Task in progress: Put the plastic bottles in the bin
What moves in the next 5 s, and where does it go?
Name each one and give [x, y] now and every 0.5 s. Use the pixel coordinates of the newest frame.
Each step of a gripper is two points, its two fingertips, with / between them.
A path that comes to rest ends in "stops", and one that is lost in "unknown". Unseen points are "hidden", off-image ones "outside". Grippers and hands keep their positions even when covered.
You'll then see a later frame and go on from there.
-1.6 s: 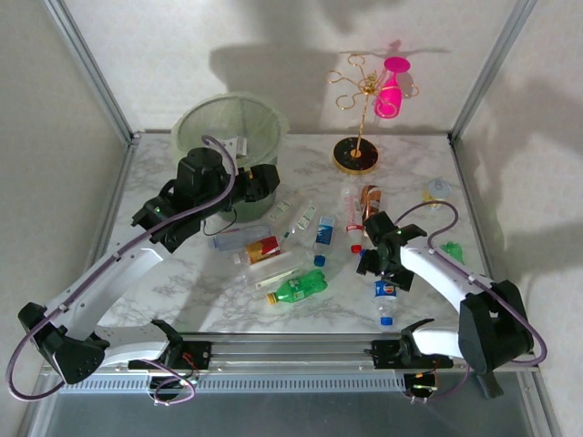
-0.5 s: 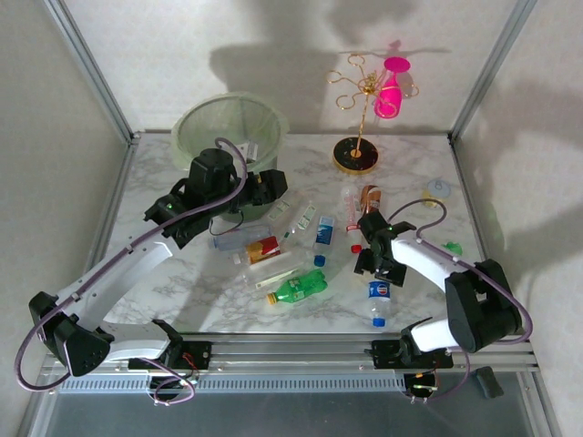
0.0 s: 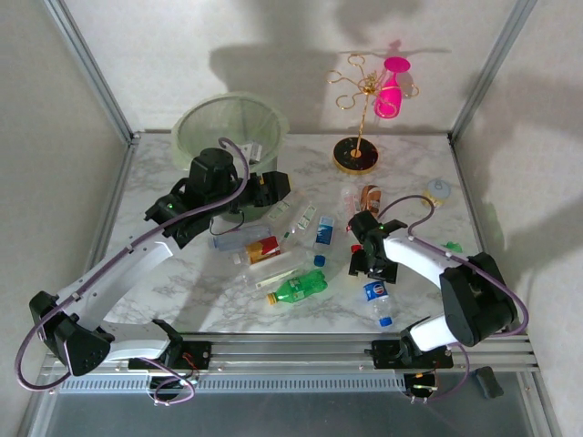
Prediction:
clear Pepsi bottle with blue cap: [377, 297] [363, 253] [349, 209] [339, 181] [335, 177] [331, 178] [291, 142] [243, 118] [227, 131] [232, 148] hidden
robot's left gripper: [274, 182]/[290, 181] [275, 183]/[292, 181] [297, 186]/[317, 190] [316, 181]/[334, 190] [324, 177]/[340, 186] [332, 179]/[345, 189] [307, 147]/[320, 150] [226, 110]/[241, 102] [227, 133]/[241, 125] [232, 145]/[250, 136] [233, 148]/[254, 138]
robot's right gripper: [359, 274]/[383, 278] [363, 271]/[383, 277] [348, 189]/[366, 198] [325, 146]/[336, 155] [327, 142]/[335, 151] [325, 151]/[330, 160] [343, 145]/[360, 160] [352, 154]/[374, 167] [346, 164]/[371, 176] [351, 166]/[377, 177] [357, 166]/[385, 177]

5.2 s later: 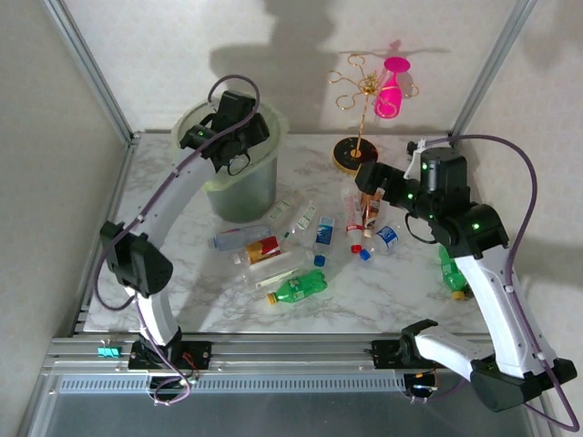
clear Pepsi bottle with blue cap: [383, 239] [383, 239] [383, 239] [383, 239] [389, 234] [386, 199] [383, 174] [378, 164] [374, 159] [373, 157] [371, 161]
robot's left gripper: [238, 136]/[259, 127] [260, 143]/[282, 137] [265, 153]/[288, 149] [268, 152]/[290, 149] [279, 147]/[301, 145] [294, 138]/[316, 136] [315, 147]/[338, 150] [352, 186]/[369, 197] [367, 193]/[381, 203] [371, 191]/[384, 199] [366, 179]/[379, 187]
robot's right gripper: [361, 173]/[391, 184] [365, 210]/[390, 225] [380, 223]/[402, 243] [382, 228]/[399, 245] [389, 224]/[400, 236] [388, 191]/[399, 202] [382, 160]/[392, 165] [374, 155]/[382, 159] [372, 151]/[378, 154] [373, 146]/[378, 150] [370, 151]/[376, 155]

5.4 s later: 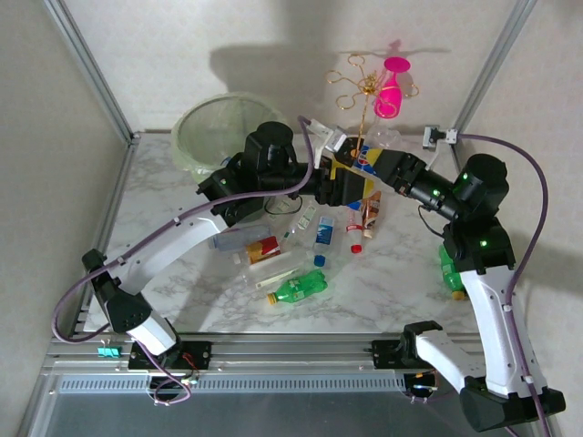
clear Pepsi bottle with blue cap: [370, 164] [367, 165] [366, 166] [340, 144] [286, 117] [223, 106] [223, 133] [229, 149] [229, 160] stops
robot's left gripper: [360, 177]/[373, 186] [364, 176]/[374, 183] [365, 179]/[375, 185] [342, 156]/[354, 158] [252, 118]/[267, 109] [220, 119]/[233, 104] [227, 144]/[239, 130] [231, 157]/[249, 138] [224, 141]/[243, 121] [238, 142]/[258, 135] [249, 179]/[265, 176]
robot's right gripper: [368, 154]/[374, 158] [364, 156]/[370, 159] [362, 158]/[375, 166] [378, 162]/[398, 175] [383, 174]/[407, 191] [380, 180]/[405, 198] [379, 183]/[405, 201] [379, 184]/[405, 203] [379, 185]/[405, 204] [370, 206]/[395, 223] [360, 206]/[387, 219]

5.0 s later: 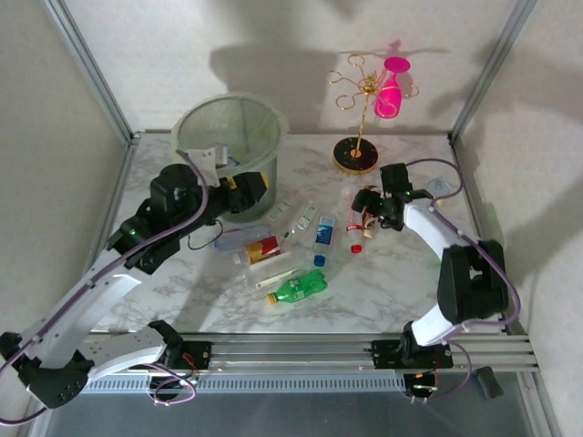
brown coffee bottle: [370, 209] [372, 211] [374, 214] [379, 210] [356, 192] [331, 173] [328, 173] [325, 173] [315, 163] [268, 127] [230, 112]
robot's left gripper: [250, 179]/[266, 176] [244, 184]/[260, 183] [243, 186]/[260, 185] [245, 175]/[263, 174] [258, 171]/[279, 169] [295, 177]/[314, 175] [322, 173]/[334, 173] [326, 169]/[338, 170] [326, 169]/[336, 170] [256, 117]/[268, 109] [221, 111]/[235, 99]
robot's right gripper: [360, 206]/[387, 219] [367, 197]/[387, 206] [370, 202]/[384, 208] [378, 196]/[391, 203] [353, 175]/[365, 181] [328, 155]/[334, 159] [327, 151]/[329, 154] [324, 154]/[324, 157] [324, 152]/[331, 160] [345, 142]/[365, 152] [347, 149]/[368, 161]

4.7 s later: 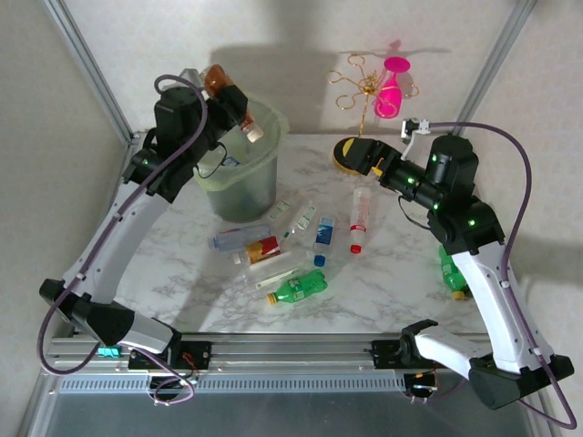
brown coffee bottle: [230, 101] [230, 121] [231, 138] [230, 152] [228, 161] [228, 162] hidden hidden hidden hidden hidden
green bottle with yellow cap: [454, 269] [454, 269] [454, 269] [454, 269] [454, 269] [454, 269] [454, 269] [454, 269] [448, 274] [443, 277] [439, 279]
robot's left gripper: [228, 105]/[241, 94] [222, 119]/[236, 108] [229, 136]/[241, 124] [229, 153]/[244, 138] [222, 135]/[239, 114] [227, 136]/[248, 119] [245, 149]/[267, 136] [243, 155]/[265, 143] [244, 155]/[266, 143] stops
robot's right gripper: [346, 146]/[367, 158] [347, 150]/[368, 162] [346, 152]/[369, 164] [350, 152]/[372, 164] [354, 155]/[378, 168] [388, 202]/[420, 220] [414, 219]/[443, 238] [440, 228]/[467, 250] [433, 235]/[458, 256] [429, 243]/[453, 264] [439, 220]/[458, 246]

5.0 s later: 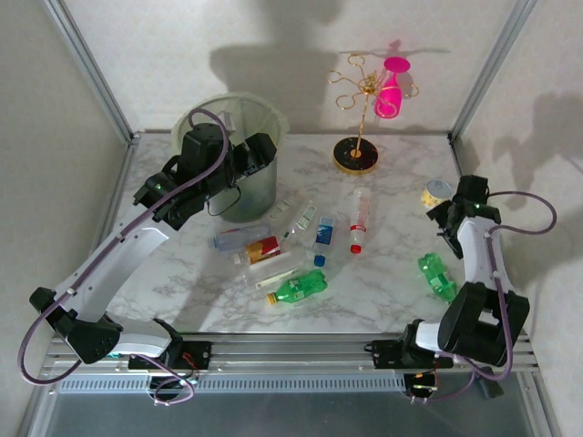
green bottle with yellow cap: [439, 279] [439, 279] [440, 279] [440, 280] [441, 281] [440, 283] [440, 285] [442, 286] [442, 286] [438, 285] [410, 255]
robot's left gripper: [249, 155]/[271, 143] [251, 163]/[273, 151] [249, 171]/[272, 162] [255, 174]/[283, 170] [253, 174]/[281, 170] [249, 175]/[278, 170] [249, 174]/[277, 170] [246, 173]/[274, 168] [244, 171]/[272, 166] stops
robot's right gripper: [439, 220]/[458, 246] [416, 234]/[447, 247] [425, 225]/[443, 251] [440, 249]/[433, 279] [443, 255]/[432, 282] [443, 258]/[436, 281] [436, 262]/[430, 281] [429, 264]/[427, 284] [427, 266]/[426, 283] [420, 264]/[417, 280] [379, 235]/[384, 250]

